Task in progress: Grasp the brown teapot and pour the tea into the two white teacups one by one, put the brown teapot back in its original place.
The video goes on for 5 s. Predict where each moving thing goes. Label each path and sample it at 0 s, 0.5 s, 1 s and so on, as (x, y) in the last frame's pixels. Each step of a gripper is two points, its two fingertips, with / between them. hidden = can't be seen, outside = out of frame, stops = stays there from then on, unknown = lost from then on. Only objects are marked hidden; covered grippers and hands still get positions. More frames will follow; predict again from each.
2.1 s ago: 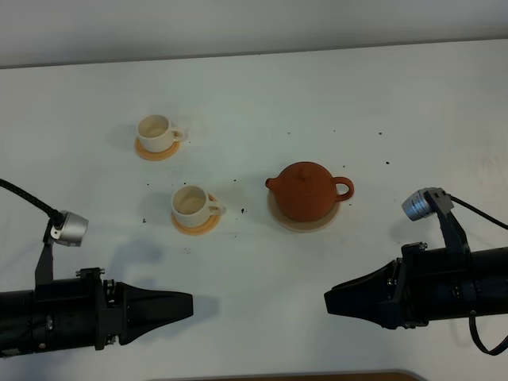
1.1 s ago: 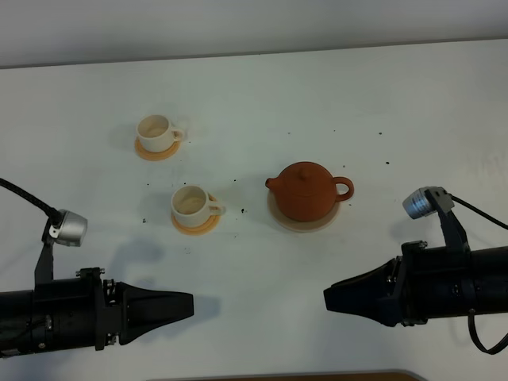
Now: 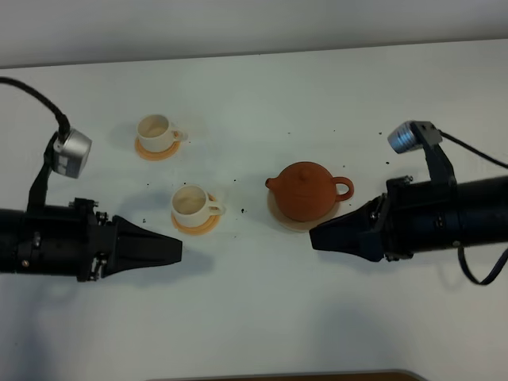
left gripper: (182, 248)/(181, 253) (117, 245)/(116, 250) (47, 265)/(47, 271) outside outside outside outside outside outside outside outside
right gripper: (311, 237)/(312, 242) (348, 225)/(351, 231) (384, 214)/(387, 219) (386, 196)/(388, 202) (383, 167)/(384, 173) (380, 125)/(382, 131) (378, 113)/(381, 119) (372, 132)/(376, 138) (366, 151)/(370, 156) (362, 133)/(372, 153) (351, 149)/(364, 161)

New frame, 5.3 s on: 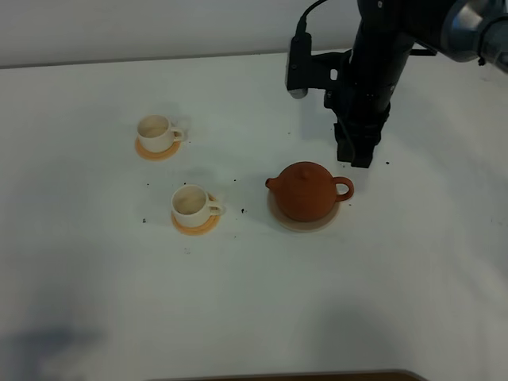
right gripper: (344, 159)/(360, 165) (321, 163)/(330, 168) (332, 172)/(340, 177) (340, 186)/(349, 198) (340, 187)/(348, 200) (340, 188)/(348, 202) (341, 188)/(349, 202) (342, 188)/(349, 202) (345, 189)/(351, 201) stops

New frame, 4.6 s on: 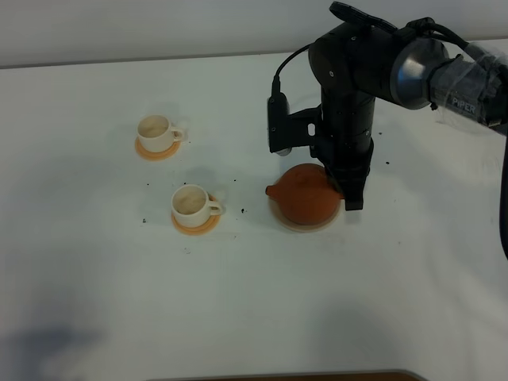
brown teapot: (309, 194) (309, 195) (304, 193) (279, 167) (241, 129) (230, 120) (219, 110) (208, 100) (203, 100) (198, 101) (190, 104)
right gripper: (347, 188)/(351, 198) (347, 188)/(351, 198) (342, 185)/(346, 195) (316, 162)/(320, 173) (276, 130)/(279, 141) (264, 122)/(266, 132) (251, 114)/(252, 124) (239, 106)/(239, 116) (235, 104)/(236, 114) (229, 102)/(231, 112) (221, 99)/(222, 109)

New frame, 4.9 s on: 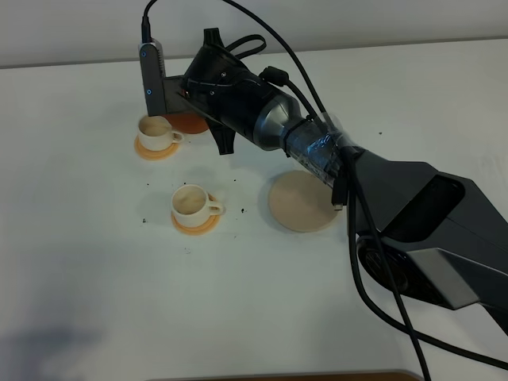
brown teapot: (190, 106) (188, 99) (187, 93) (181, 90) (179, 85) (188, 90) (187, 86) (186, 84) (184, 79) (182, 75) (181, 73)
right gripper: (221, 101)/(223, 111) (217, 87)/(219, 97) (214, 75)/(217, 85) (206, 70)/(208, 80) (202, 64)/(205, 73) (211, 68)/(213, 78) (208, 63)/(210, 72) (206, 59)/(208, 69) (202, 54)/(204, 64) (199, 50)/(201, 59) (197, 48)/(199, 57)

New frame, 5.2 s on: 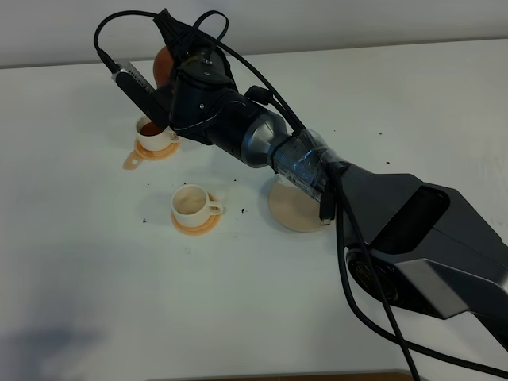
brown teapot: (180, 72) (184, 79) (192, 89) (201, 99) (197, 119) (201, 133) (199, 104) (206, 94) (253, 174) (232, 194) (231, 189)
right gripper: (196, 47)/(198, 56) (203, 55)/(206, 65) (216, 70)/(218, 80) (230, 93)/(231, 104) (230, 123)/(229, 135) (232, 138)/(228, 149) (231, 113)/(225, 125) (240, 105)/(233, 117) (288, 179)/(281, 192) (268, 200)/(266, 213) (266, 187)/(265, 200)

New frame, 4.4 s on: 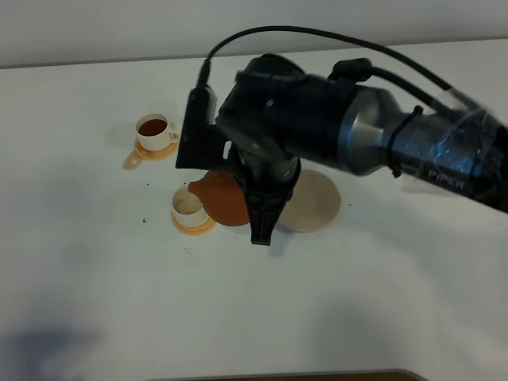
brown teapot: (233, 194) (231, 190) (230, 185) (229, 179) (227, 169) (221, 167) (221, 166) (221, 158) (217, 156) (215, 153) (214, 147)
right gripper: (268, 202)/(266, 216) (267, 190)/(265, 203) (265, 177)/(265, 190) (262, 163)/(263, 176) (256, 147)/(257, 159) (247, 141)/(249, 152) (244, 136)/(246, 147) (241, 124)/(242, 135) (233, 122)/(235, 133) (229, 118)/(230, 129) (225, 112)/(227, 124)

